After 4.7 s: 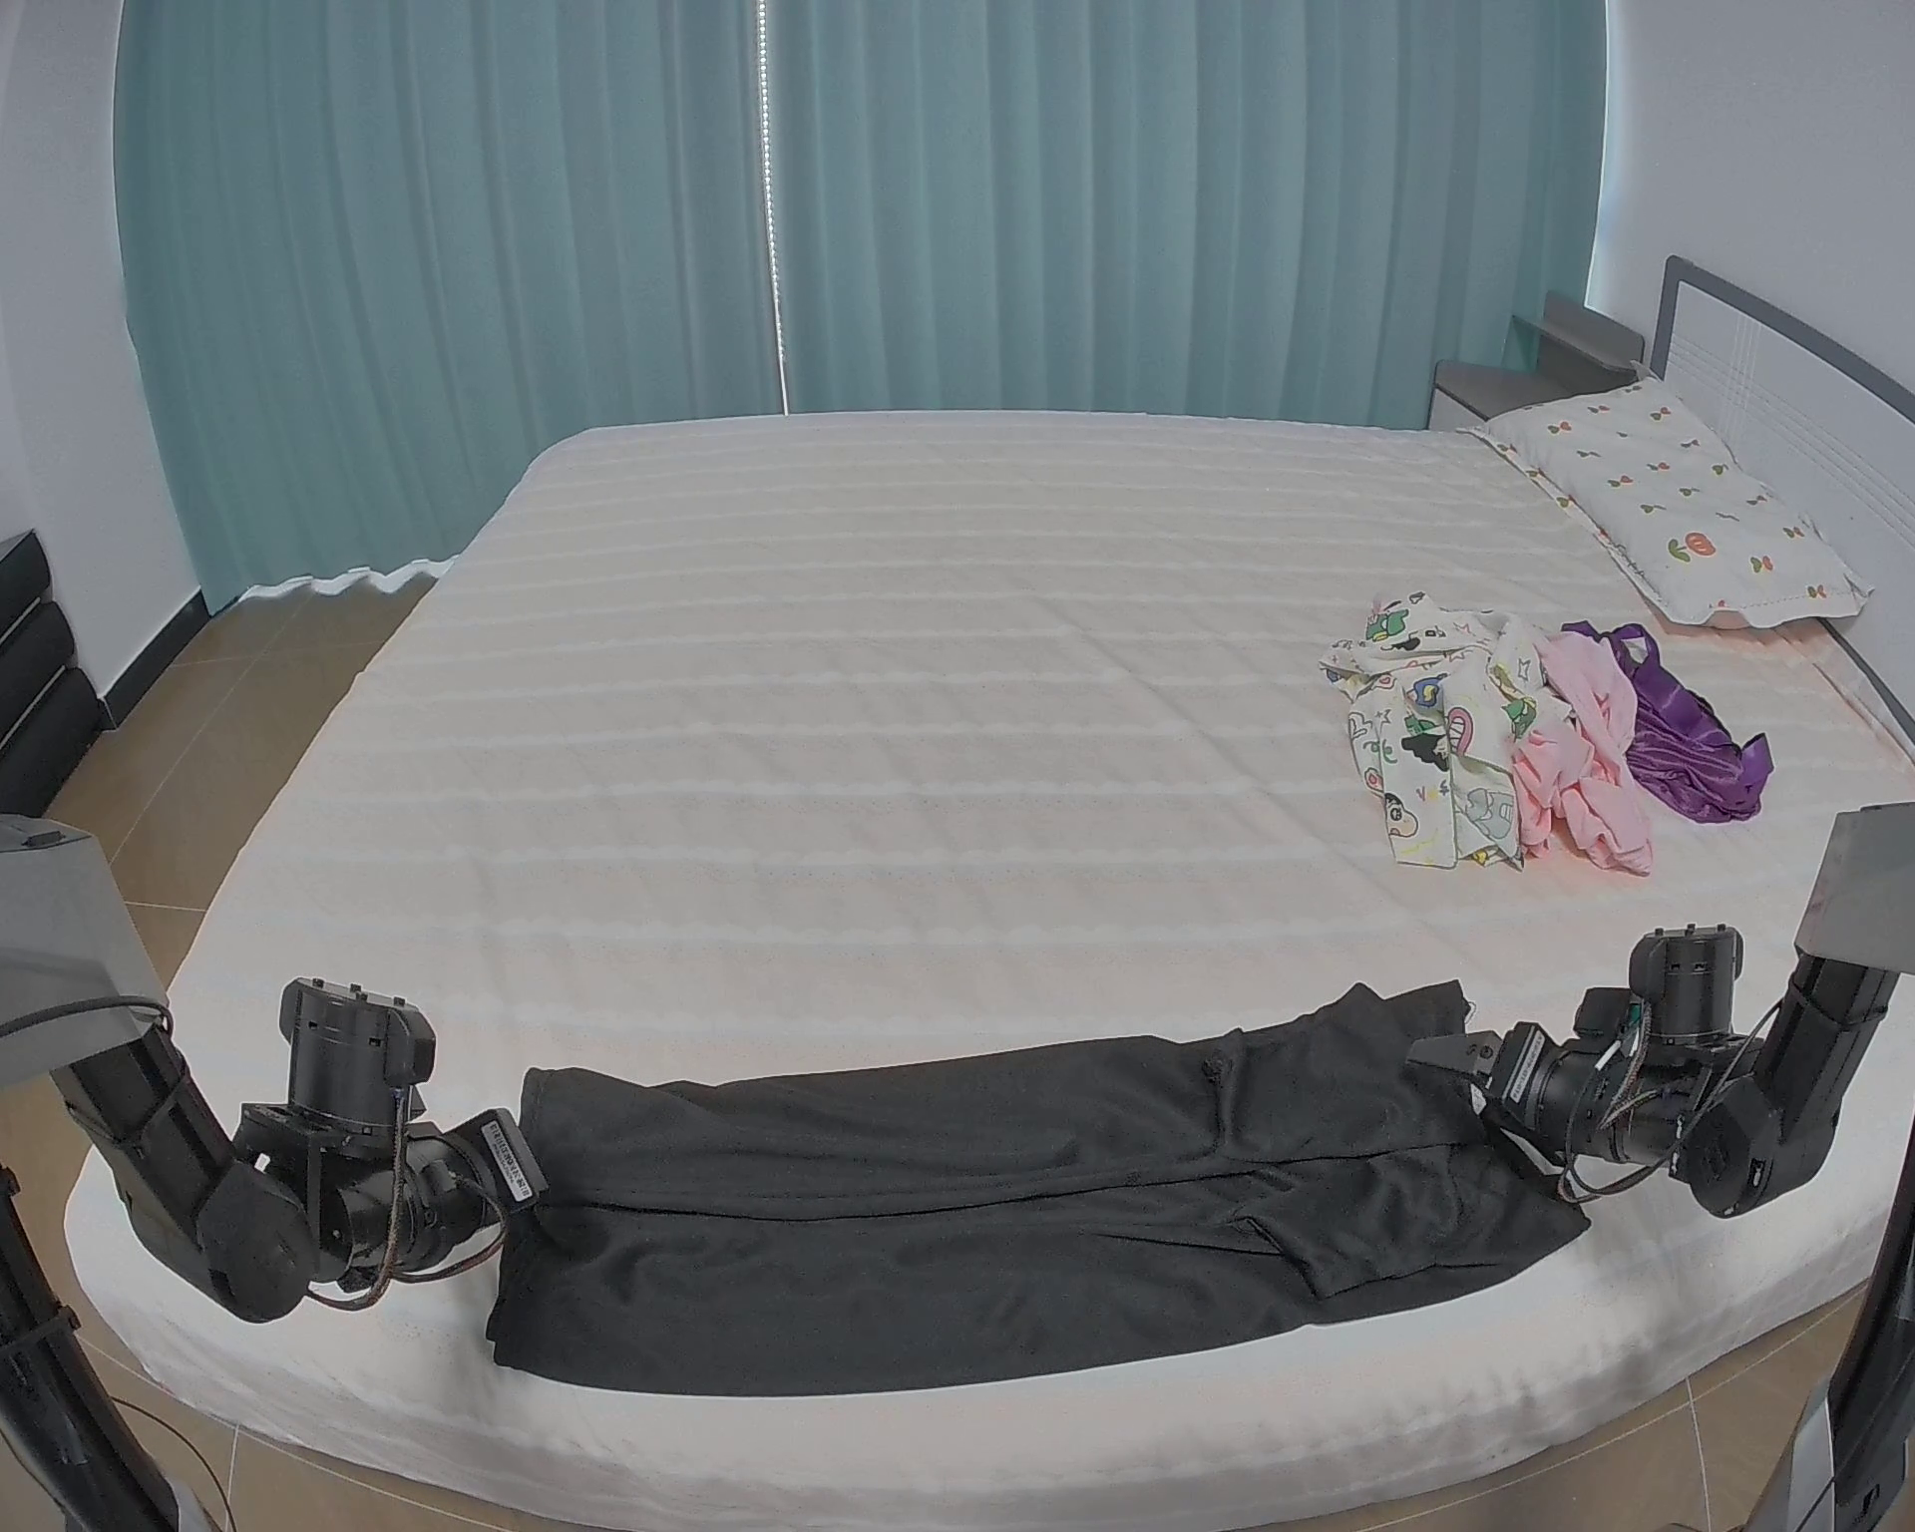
robot's left gripper: (521, 1173)/(528, 1170) (521, 1177)/(528, 1174) (521, 1188)/(528, 1185) (504, 1206)/(566, 1177) (483, 1169)/(585, 1104) (498, 1157)/(606, 1131) (520, 1182)/(629, 1164) (572, 1208)/(595, 1205) (548, 1178)/(557, 1176) (503, 1155)/(512, 1151) (576, 1188)/(588, 1185)
robot's right gripper: (1420, 1043)/(1484, 1101) (1470, 1078)/(1474, 1082) (1484, 1079)/(1488, 1083) (1444, 1052)/(1505, 1115) (1466, 1072)/(1524, 1149) (1480, 1112)/(1530, 1190) (1474, 1126)/(1524, 1205) (1474, 1127)/(1523, 1207) (1480, 1114)/(1528, 1196) (1497, 1077)/(1539, 1161) (1513, 1053)/(1553, 1139)

